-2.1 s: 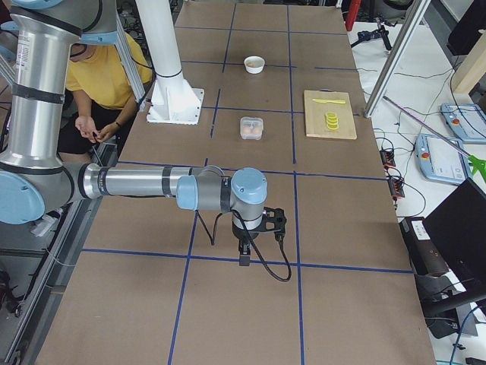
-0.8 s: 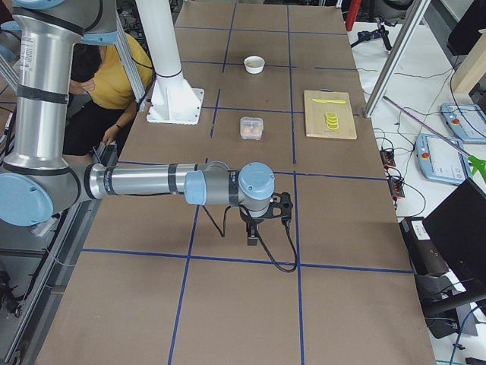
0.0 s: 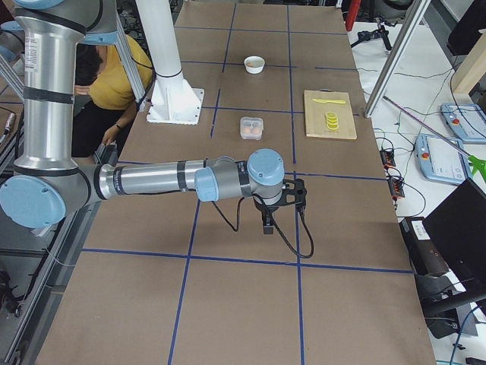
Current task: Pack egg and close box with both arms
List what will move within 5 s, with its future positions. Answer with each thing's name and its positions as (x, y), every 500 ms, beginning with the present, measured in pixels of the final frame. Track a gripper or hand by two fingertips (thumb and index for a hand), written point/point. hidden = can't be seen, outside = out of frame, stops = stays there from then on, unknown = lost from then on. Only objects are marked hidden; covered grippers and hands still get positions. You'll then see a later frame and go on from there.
robot's left gripper: outside (292, 15)/(283, 20) (283, 37)/(273, 42) (269, 55)/(260, 58) (263, 58)/(254, 61) (261, 59)/(252, 62) (259, 62)/(250, 64) (258, 63)/(248, 65) (257, 64)/(247, 66) stops

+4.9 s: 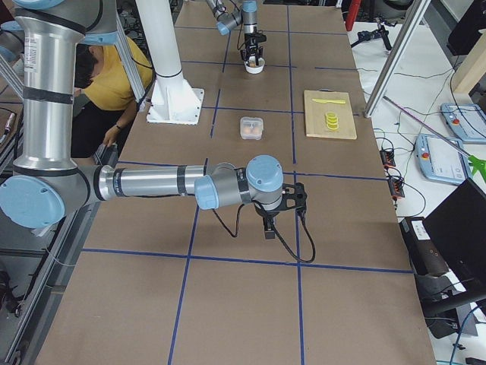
brown egg: (254, 65) (254, 64) (262, 59) (261, 71) (258, 87) (254, 100) (250, 113) (248, 121) stops
hand on the left: (78, 94)/(82, 88) (78, 94)/(82, 88) (81, 94)/(89, 85) (82, 93)/(90, 85) (82, 93)/(90, 86) (85, 92)/(92, 85) (89, 91)/(95, 83) (94, 88)/(98, 78) (101, 109)/(102, 108) (108, 139)/(105, 149) (108, 141)/(107, 151)
robot's left gripper: (256, 67)/(247, 69) (255, 67)/(248, 68) (263, 61)/(256, 63) (272, 66)/(263, 67) (264, 88)/(255, 89) (256, 109)/(248, 111) (253, 117)/(244, 119) (253, 118)/(243, 120) (254, 117)/(243, 119) (266, 107)/(249, 111) (286, 79)/(270, 83)

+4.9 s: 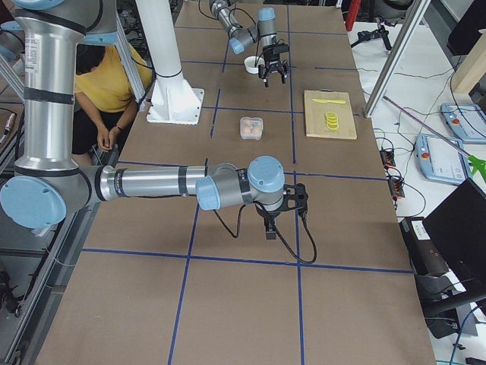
hand on the left: (109, 141)/(108, 151) (105, 141)/(102, 151) (104, 143)/(100, 154) (106, 143)/(101, 155) (107, 143)/(104, 157) (107, 142)/(105, 157) (104, 141)/(103, 154) (106, 133)/(103, 147) (107, 126)/(103, 140) (98, 117)/(92, 137) outside
hand on the right: (109, 141)/(110, 150) (106, 141)/(105, 151) (106, 143)/(104, 153) (106, 143)/(105, 155) (107, 143)/(106, 156) (106, 140)/(106, 156) (100, 133)/(104, 153) (100, 129)/(103, 148) (100, 125)/(102, 143) (97, 112)/(95, 137) outside
robot's left gripper: (282, 85)/(267, 89) (309, 35)/(295, 42) outside/(299, 5) outside outside outside outside stops
robot's right gripper: (270, 207)/(271, 233) (269, 207)/(270, 233) (268, 208)/(269, 234) (269, 210)/(270, 236) (269, 209)/(271, 235) (268, 193)/(271, 217) (261, 175)/(261, 185) (258, 148)/(257, 150) (256, 122)/(256, 124) (259, 123)/(258, 126) (272, 135)/(270, 149)

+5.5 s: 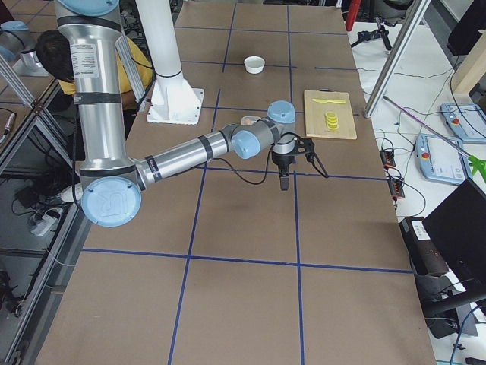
hand on the left: outside outside outside (88, 109)/(94, 123) (96, 106)/(97, 122) (103, 103)/(100, 119) (107, 91)/(108, 107) (106, 95)/(102, 114) (106, 102)/(100, 120) (106, 110)/(101, 125) (105, 117)/(102, 129)
hand on the right: outside outside outside (87, 103)/(80, 111) (92, 101)/(90, 117) (97, 100)/(99, 123) (106, 100)/(102, 121) (104, 101)/(96, 119) (104, 106)/(97, 121) (106, 114)/(101, 126) (108, 120)/(104, 130)
robot's right gripper: (282, 170)/(283, 188) (269, 210)/(275, 232) (238, 234)/(239, 259) (236, 236)/(236, 262) (238, 235)/(237, 261) (237, 235)/(237, 261) (237, 236)/(237, 261) (237, 236)/(237, 261) (238, 235)/(237, 261) (245, 231)/(246, 256) (255, 227)/(258, 252)

